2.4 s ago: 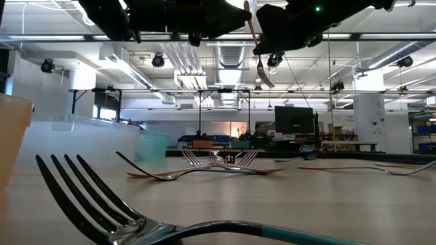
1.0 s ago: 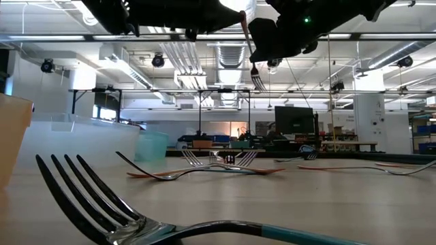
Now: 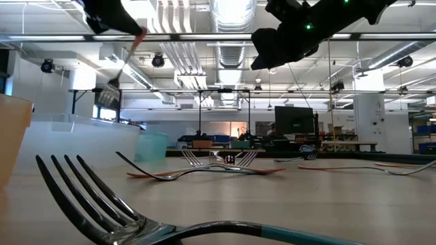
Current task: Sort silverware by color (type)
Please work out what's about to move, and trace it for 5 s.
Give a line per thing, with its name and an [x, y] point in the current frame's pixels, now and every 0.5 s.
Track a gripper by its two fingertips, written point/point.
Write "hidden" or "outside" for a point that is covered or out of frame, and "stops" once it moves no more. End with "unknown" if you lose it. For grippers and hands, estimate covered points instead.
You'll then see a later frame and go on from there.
orange-handled fork: [121, 71] [89, 60] [59, 70] [28, 53] hidden hidden hidden hidden hidden hidden hidden
robot's left gripper: [141, 32]/[141, 32] [115, 30]/[115, 30] [91, 40]/[91, 40] [56, 37]/[56, 37] outside outside outside outside outside outside outside
robot's right gripper: [253, 69]/[258, 67] [255, 71]/[260, 69] [261, 83]/[265, 79] [271, 92]/[275, 88] [273, 94]/[278, 90] stops

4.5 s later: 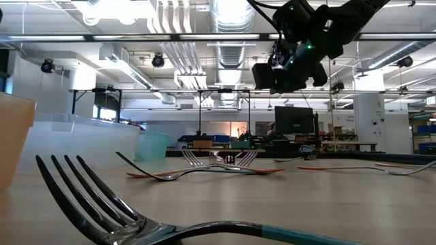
robot's left gripper: outside outside outside [197, 16]/[197, 16] [209, 38]/[209, 38] [210, 36]/[210, 36] [211, 34]/[211, 34] [211, 34]/[211, 33] [206, 49]/[204, 43] [200, 56]/[199, 48] [200, 57]/[198, 50]
robot's right gripper: [272, 92]/[279, 91] [272, 92]/[279, 91] [254, 107]/[260, 109] [244, 103]/[248, 108] [247, 106]/[251, 112] [258, 116]/[263, 121] [313, 136]/[318, 141] [317, 135]/[321, 140] [330, 136]/[332, 141] [333, 137]/[336, 143] [366, 166]/[366, 168]

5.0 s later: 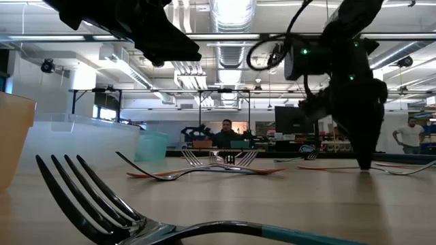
orange-handled fork: [372, 169] [372, 169] [361, 166] [265, 100] [238, 89] [219, 68] [216, 60] [213, 52] [191, 57] [169, 62] [121, 51]
robot's left gripper: [200, 57]/[198, 50] [199, 59]/[198, 52] [201, 64]/[200, 58] [209, 47]/[208, 40] [199, 40]/[207, 35] [197, 39]/[207, 34] [201, 28]/[208, 23] [205, 23]/[206, 22] [208, 19]/[208, 19] [199, 28]/[199, 28] [155, 34]/[155, 34]
robot's right gripper: [366, 166]/[366, 168] [358, 176]/[358, 175] [347, 164]/[347, 164] [257, 93]/[257, 93] [235, 84]/[235, 84] [215, 63]/[216, 63] [211, 51]/[211, 51] [211, 49]/[211, 49] [210, 49]/[211, 49] [212, 49]/[218, 49] [230, 51]/[235, 53]

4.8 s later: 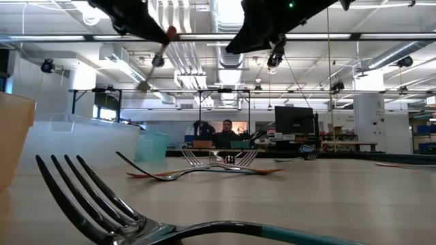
orange-handled fork: [155, 65] [70, 31] [2, 3] hidden hidden hidden hidden hidden hidden hidden hidden
robot's left gripper: [169, 42]/[169, 42] [122, 28]/[122, 28] outside outside outside outside [116, 6]/[119, 5] [138, 5]/[142, 5] outside/[143, 1] outside/[134, 0] [131, 1]/[133, 3]
robot's right gripper: [228, 52]/[233, 53] [234, 59]/[238, 59] [245, 75]/[248, 74] [248, 79]/[251, 78] [250, 82]/[253, 81] [277, 84]/[279, 85] [395, 112]/[395, 108] [423, 132]/[425, 129] [413, 147]/[418, 144] [414, 163]/[418, 160] [416, 171]/[417, 170]

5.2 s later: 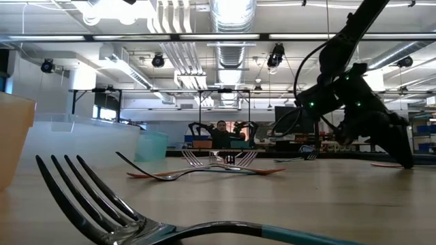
orange-handled fork: [413, 166] [332, 153] [266, 101] [263, 93] [259, 85] [255, 80] [252, 77] [248, 72] [244, 66] [235, 62] [229, 60]
robot's left gripper: [131, 1]/[134, 3] outside outside outside [224, 34]/[229, 32] [218, 49]/[221, 46] [225, 56]/[230, 51] [225, 52]/[234, 44] [232, 32]/[238, 20] [237, 24]/[240, 18] [244, 26]/[244, 25]
robot's right gripper: [415, 170]/[415, 170] [316, 147]/[316, 147] [256, 87]/[256, 87] [247, 69]/[247, 69] [249, 68]/[249, 69] [248, 69]/[248, 69] [243, 62]/[244, 62] [244, 61]/[244, 61] [240, 53]/[240, 53] [237, 48]/[237, 48] [237, 47]/[237, 47]

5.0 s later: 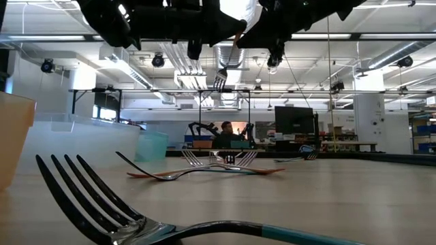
orange-handled fork: [229, 60] [195, 62] [75, 41] hidden hidden hidden hidden hidden hidden hidden hidden
robot's left gripper: [244, 26]/[244, 25] [219, 39]/[219, 39] [135, 37]/[135, 37] outside outside outside [35, 47]/[13, 33] [154, 19]/[150, 17] [161, 25]/[158, 23] [170, 11]/[167, 7] [169, 7]/[167, 2]
robot's right gripper: [237, 47]/[237, 47] [255, 56]/[255, 59] [264, 67]/[264, 71] [265, 69]/[265, 72] [268, 73]/[268, 76] [281, 83]/[282, 86] [318, 92]/[319, 95] [402, 117]/[396, 120] outside outside outside

